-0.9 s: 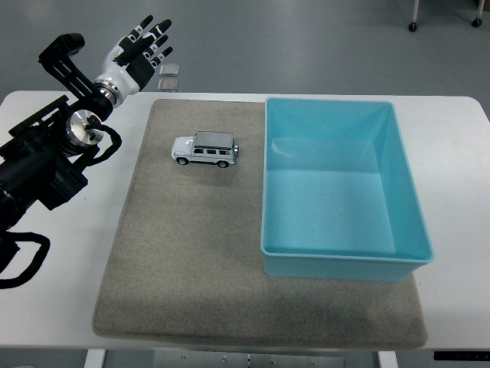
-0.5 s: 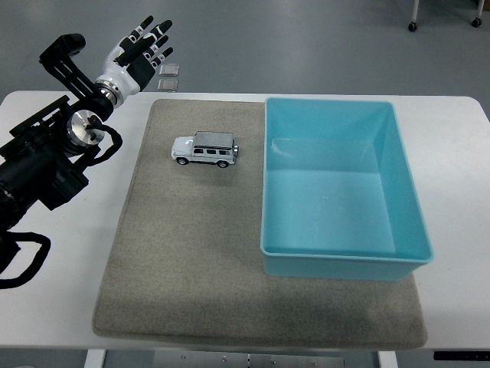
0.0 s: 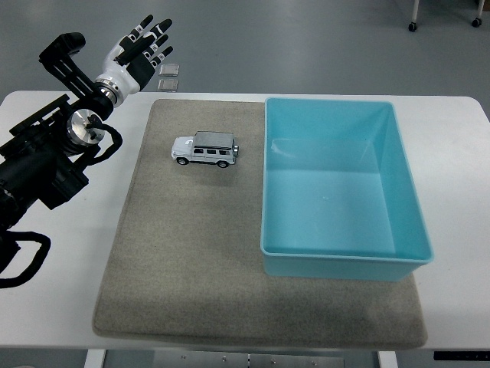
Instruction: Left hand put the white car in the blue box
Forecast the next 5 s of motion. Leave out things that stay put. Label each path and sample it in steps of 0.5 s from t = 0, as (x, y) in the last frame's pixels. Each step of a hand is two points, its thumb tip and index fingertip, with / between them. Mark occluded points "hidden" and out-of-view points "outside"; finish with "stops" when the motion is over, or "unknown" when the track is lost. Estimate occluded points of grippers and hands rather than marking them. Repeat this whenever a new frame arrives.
white toy car: (205, 149) (205, 149) (205, 149) (205, 149) (205, 149) (205, 149) (205, 149) (210, 149) (215, 146) (216, 135) (222, 98)
left robot hand: (169, 21)/(151, 17) (173, 24)/(155, 18) (195, 43)/(177, 25) (230, 87)/(223, 44) (223, 137)/(240, 84) (210, 152)/(234, 104) (206, 163)/(235, 116) (215, 163)/(235, 128) (220, 160)/(234, 132) (220, 149)/(235, 121) (227, 113)/(241, 84)

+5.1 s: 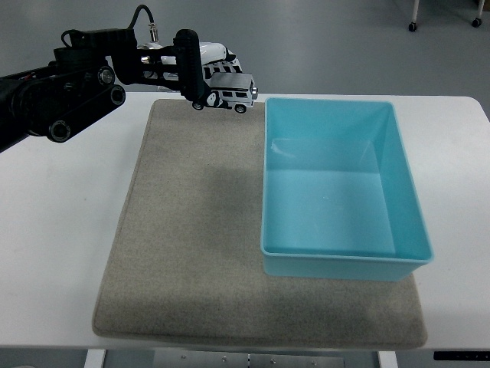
white toy car: (223, 91) (265, 90) (310, 120) (315, 143) (311, 170) (306, 183) stops
left robot hand: (228, 107)/(242, 77) (269, 107)/(287, 74) (313, 137)/(335, 102) (318, 159)/(339, 126) (313, 186)/(334, 153) (305, 189)/(342, 147) (294, 150)/(332, 86) (250, 75)/(259, 25) (188, 0)/(153, 0) (130, 5)/(114, 0) (142, 9)/(119, 0)

